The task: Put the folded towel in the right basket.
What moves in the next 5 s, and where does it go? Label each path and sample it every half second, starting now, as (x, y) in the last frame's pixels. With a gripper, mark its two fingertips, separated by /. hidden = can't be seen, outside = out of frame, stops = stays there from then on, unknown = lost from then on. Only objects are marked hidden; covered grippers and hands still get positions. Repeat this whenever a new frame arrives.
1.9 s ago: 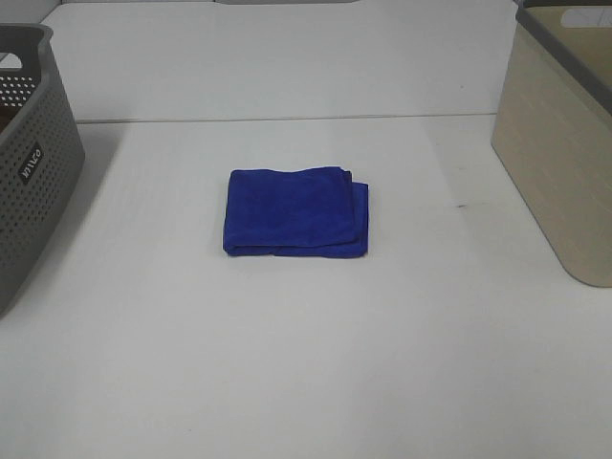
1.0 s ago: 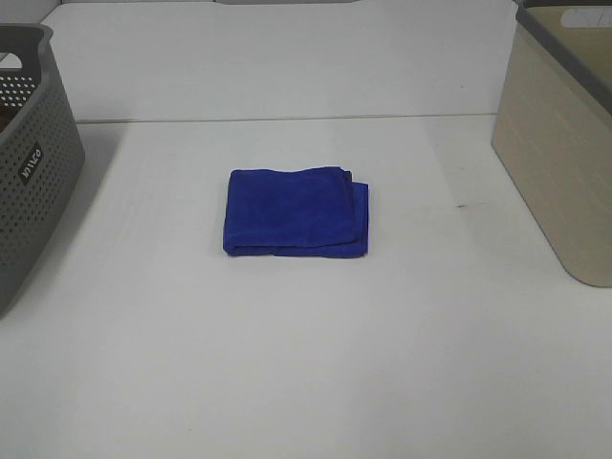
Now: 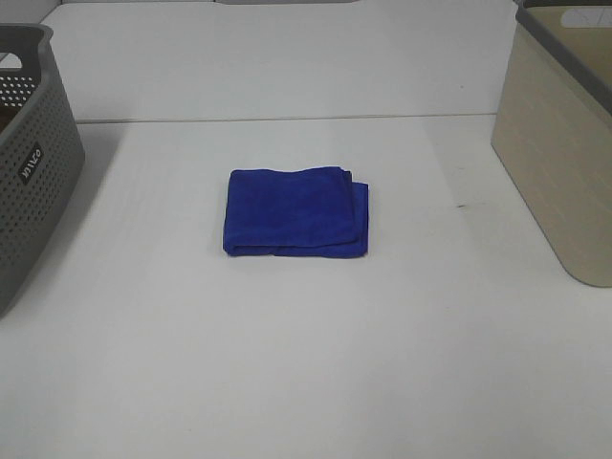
folded blue towel: (295, 212) (295, 212) (295, 212) (295, 212) (295, 212) (295, 212) (295, 212) (295, 212) (295, 212) (291, 212) (248, 214)
black robot gripper: outside outside outside outside outside (491, 26)/(583, 67) (414, 96)/(494, 130) (326, 178)/(389, 204) (332, 195)/(392, 216) (296, 191)/(350, 213) (279, 216)/(290, 219)

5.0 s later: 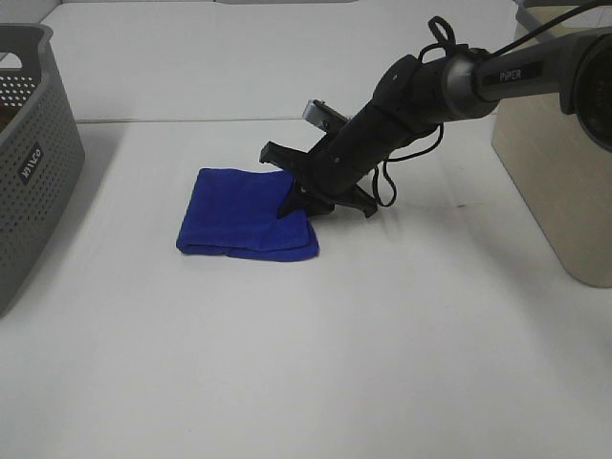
folded blue towel: (248, 214) (308, 86) hidden hidden hidden hidden hidden hidden hidden hidden hidden
black robot gripper: (279, 216)/(290, 219) (300, 61)/(309, 66) outside outside outside outside outside outside outside outside outside

